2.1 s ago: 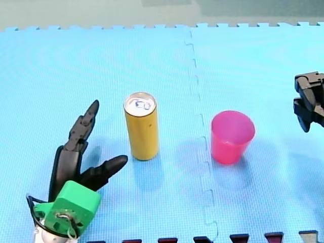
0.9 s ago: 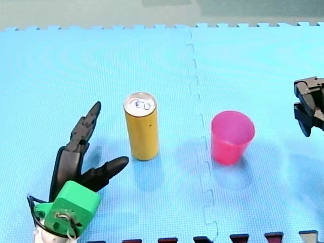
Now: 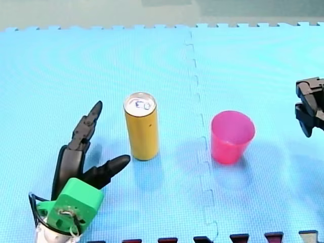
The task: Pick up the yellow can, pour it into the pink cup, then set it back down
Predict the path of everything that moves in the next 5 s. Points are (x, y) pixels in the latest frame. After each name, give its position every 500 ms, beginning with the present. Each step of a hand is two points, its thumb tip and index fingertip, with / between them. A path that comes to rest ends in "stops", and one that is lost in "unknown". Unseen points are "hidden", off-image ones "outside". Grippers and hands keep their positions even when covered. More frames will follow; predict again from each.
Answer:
left robot hand: (129, 157)/(101, 102) (133, 148)/(105, 94) (139, 147)/(114, 91) (143, 142)/(120, 88) (145, 140)/(124, 89) (151, 140)/(130, 89) (158, 143)/(136, 91) (163, 142)/(140, 91) (163, 140)/(139, 90) (154, 134)/(129, 86) (155, 131)/(129, 85)
right robot hand: (318, 113)/(313, 116) (319, 111)/(315, 113) (320, 109)/(316, 111) (320, 108)/(316, 111) (321, 107)/(317, 110) (322, 107)/(317, 110) (321, 109)/(316, 111) (321, 110)/(316, 112) (322, 110)/(318, 112) (322, 108)/(319, 111) (322, 107)/(319, 110)

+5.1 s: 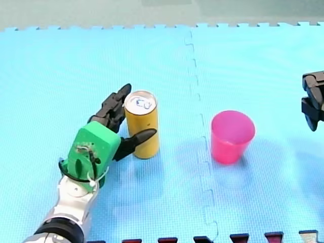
yellow can: (142, 125) (143, 125) (146, 125) (142, 122) (137, 118) (144, 101) (162, 88) (178, 84) (187, 81) (193, 82) (191, 88)
left robot hand: (155, 131)/(130, 85) (162, 132)/(136, 86) (165, 133)/(143, 96) (158, 129)/(138, 99) (153, 124)/(130, 96) (161, 112)/(143, 82) (181, 103)/(165, 70) (196, 101)/(183, 63) (203, 102)/(193, 60) (204, 105)/(200, 59) (199, 112)/(200, 65)
right robot hand: (322, 107)/(318, 109) (322, 108)/(317, 110) (320, 108)/(316, 111) (320, 108)/(315, 111) (320, 108)/(315, 111) (319, 108)/(314, 111) (316, 109)/(312, 112) (314, 111)/(310, 113) (313, 111)/(309, 113) (312, 112)/(308, 114) (311, 114)/(307, 115)

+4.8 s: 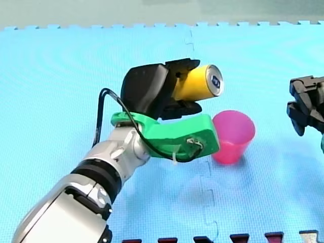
yellow can: (192, 85) (189, 93) (185, 96) (183, 95) (185, 89) (186, 85) (164, 85) (148, 94) (139, 99) (127, 108) (117, 114)
left robot hand: (201, 109)/(199, 61) (195, 117)/(201, 70) (191, 120)/(200, 74) (190, 120)/(200, 75) (196, 113)/(199, 65) (197, 107)/(191, 60) (184, 100)/(161, 59) (167, 104)/(140, 69) (158, 103)/(128, 75) (146, 113)/(117, 84) (136, 119)/(107, 89)
right robot hand: (311, 113)/(307, 115) (311, 114)/(306, 116) (310, 115)/(306, 116) (311, 115)/(306, 116) (311, 114)/(306, 115) (313, 113)/(308, 115) (314, 113)/(310, 115) (316, 113)/(311, 115) (317, 112)/(312, 115) (319, 111)/(314, 114) (320, 111)/(316, 113)

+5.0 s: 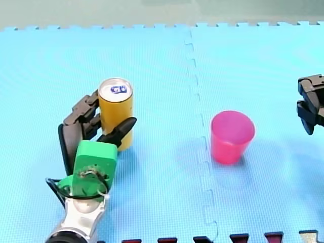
yellow can: (116, 114) (124, 120) (128, 118) (129, 116) (131, 114) (137, 111) (132, 115) (129, 116) (125, 118) (123, 121) (123, 121)
left robot hand: (136, 119)/(106, 89) (142, 124)/(115, 95) (145, 121)/(118, 95) (144, 117)/(116, 95) (149, 116)/(121, 90) (159, 119)/(131, 82) (159, 119)/(117, 76) (157, 117)/(111, 75) (151, 115)/(105, 76) (127, 125)/(83, 86) (122, 132)/(79, 91)
right robot hand: (320, 111)/(315, 113) (322, 109)/(317, 111) (323, 108)/(319, 111) (323, 107)/(321, 109) (323, 106)/(321, 109) (323, 106)/(322, 108) (323, 105)/(323, 107) (323, 105)/(323, 107) (323, 105)/(323, 107) (323, 104)/(321, 106) (321, 104)/(318, 106)

